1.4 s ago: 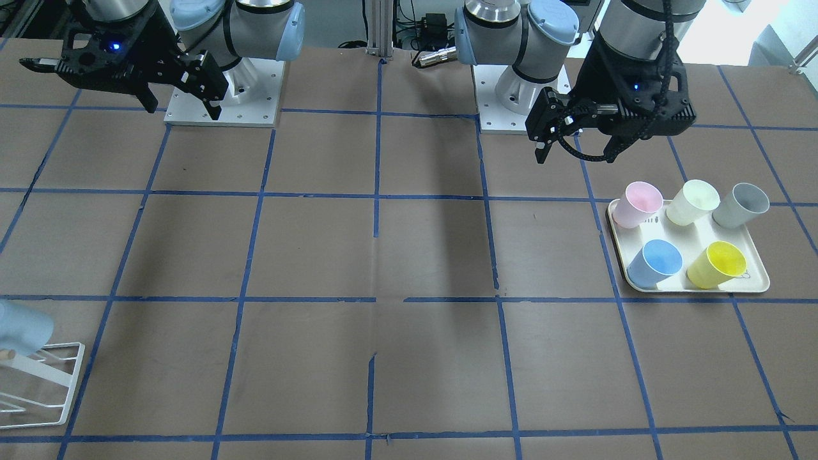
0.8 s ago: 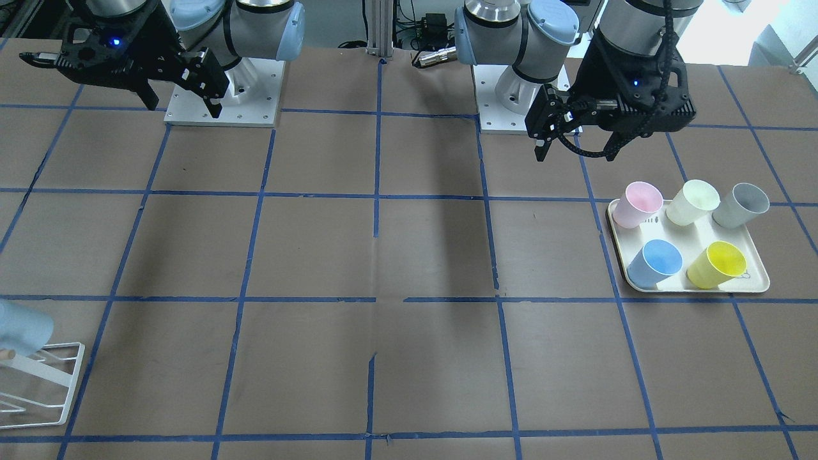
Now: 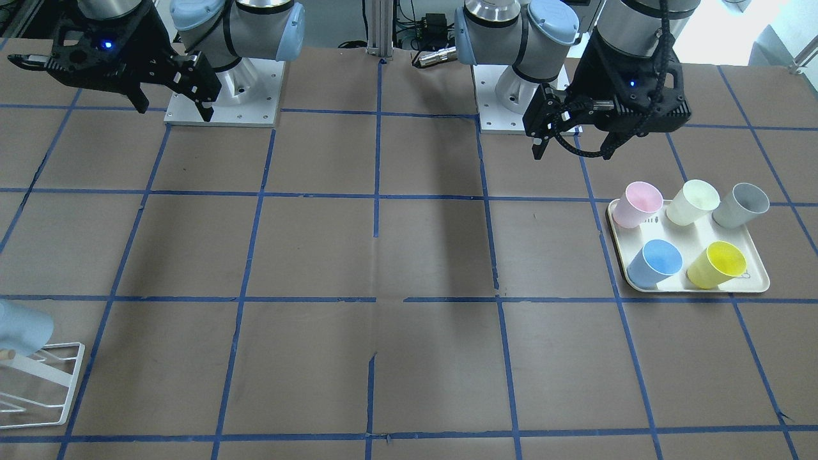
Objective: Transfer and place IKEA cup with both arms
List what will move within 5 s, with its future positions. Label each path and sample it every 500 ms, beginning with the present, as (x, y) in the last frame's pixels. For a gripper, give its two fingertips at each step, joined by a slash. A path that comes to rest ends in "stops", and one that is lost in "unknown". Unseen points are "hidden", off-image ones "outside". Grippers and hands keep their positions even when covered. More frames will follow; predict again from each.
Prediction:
robot's right gripper: (206, 119)/(147, 111) (162, 142)/(100, 137) (100, 183)/(34, 183) (64, 233)/outside (36, 268)/outside (32, 296)/outside (32, 300)/outside (25, 300)/outside (30, 308)/outside (36, 311)/outside (29, 314)/outside

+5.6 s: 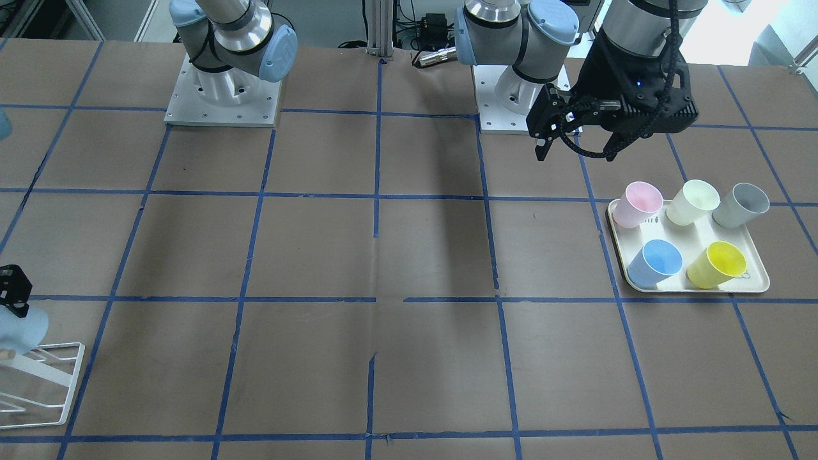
light blue cup: (17, 327) (5, 311) (1, 275) (91, 245) (210, 217) (314, 184) (377, 135) (404, 114) (407, 113) stops
robot's left gripper: (604, 158)/(542, 157) (604, 158)/(542, 157) (605, 158)/(543, 158) (598, 158)/(536, 156) (599, 154)/(542, 146) (567, 158)/(531, 138) (500, 175)/(491, 154) (455, 164)/(455, 137) (443, 156)/(449, 126) (421, 142)/(422, 110) (412, 136)/(412, 117)
robot's right gripper: (22, 311)/outside (6, 293)/outside outside (91, 235)/(43, 245) (229, 214)/(188, 223) (326, 159)/(293, 176) (384, 103)/(365, 131) (392, 92)/(387, 119) (392, 95)/(389, 120) stops

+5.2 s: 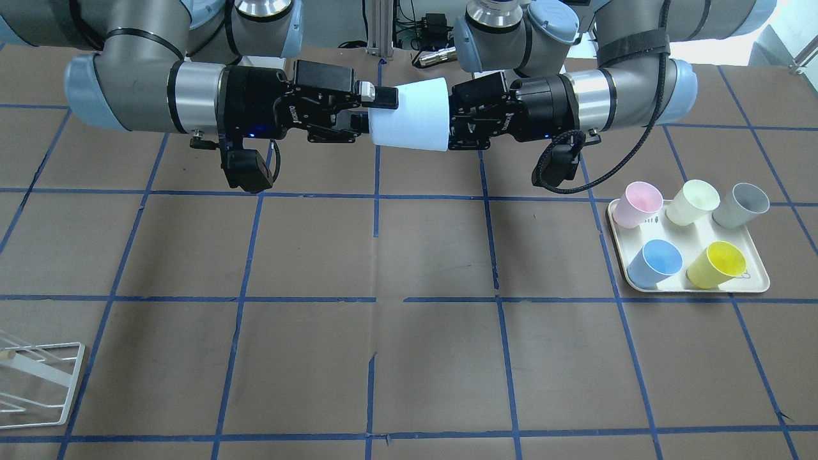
light blue cup: (412, 115) (411, 116) (410, 116) (410, 113) (411, 108) (453, 122) (530, 155) (620, 185) (731, 207) (802, 226) (791, 240)
robot's left gripper: (412, 135)/(412, 116) (411, 133)/(411, 116) (409, 125)/(409, 123) (410, 121)/(410, 119) (411, 118)/(411, 116) (425, 125)/(424, 124) (512, 160)/(511, 160) (635, 183)/(633, 182) (755, 206)/(753, 206) outside (810, 258)/(808, 258)
robot's right gripper: (396, 99)/(392, 122) (396, 101)/(392, 123) (396, 102)/(392, 124) (391, 103)/(387, 128) (373, 112)/(372, 138) (280, 155)/(295, 171) (270, 162)/(256, 167) (227, 152)/(194, 144) (212, 139)/(163, 124) (230, 137)/(174, 125) (222, 139)/(166, 127)

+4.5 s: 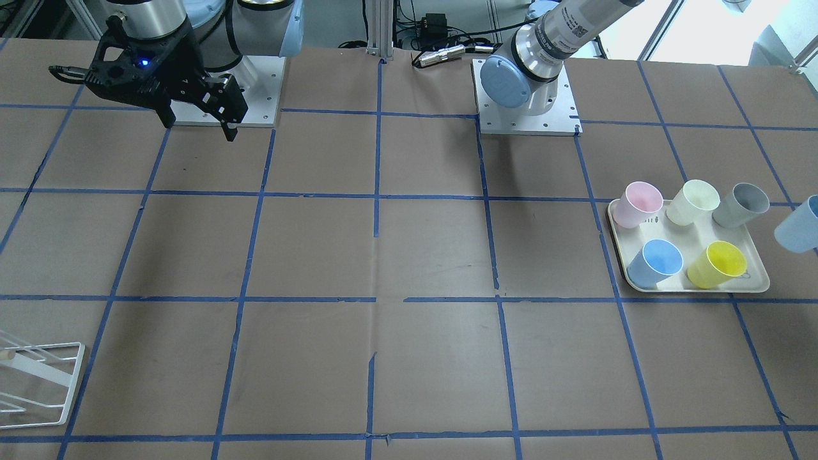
light blue cup: (803, 225) (792, 239) (781, 253) (772, 265) stops
robot's left gripper: outside (811, 257)/(810, 256) (797, 268)/(795, 268) (789, 268)/(788, 267) (788, 269)/(786, 268) (786, 271)/(785, 270) (786, 270)/(784, 270) (784, 271)/(782, 270) (791, 273)/(778, 268) outside/(801, 249) outside/(784, 254)

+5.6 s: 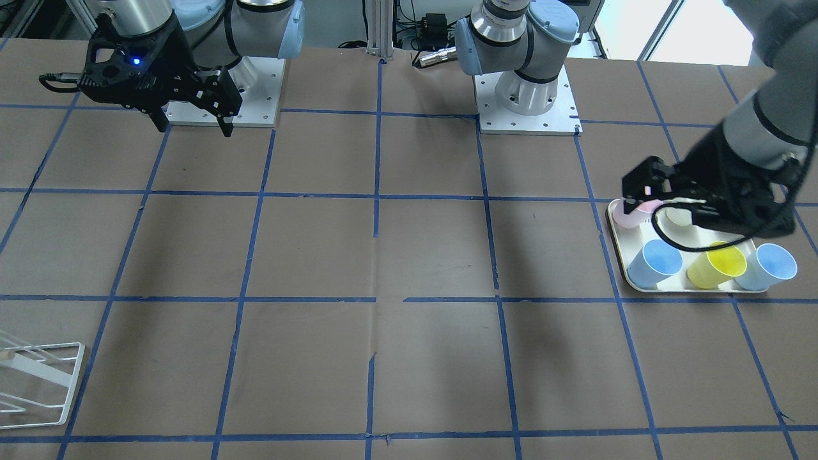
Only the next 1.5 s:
robot's left gripper: (693, 221)/(631, 211) (622, 182)/(557, 176) (599, 165)/(535, 160) (612, 161)/(548, 158)

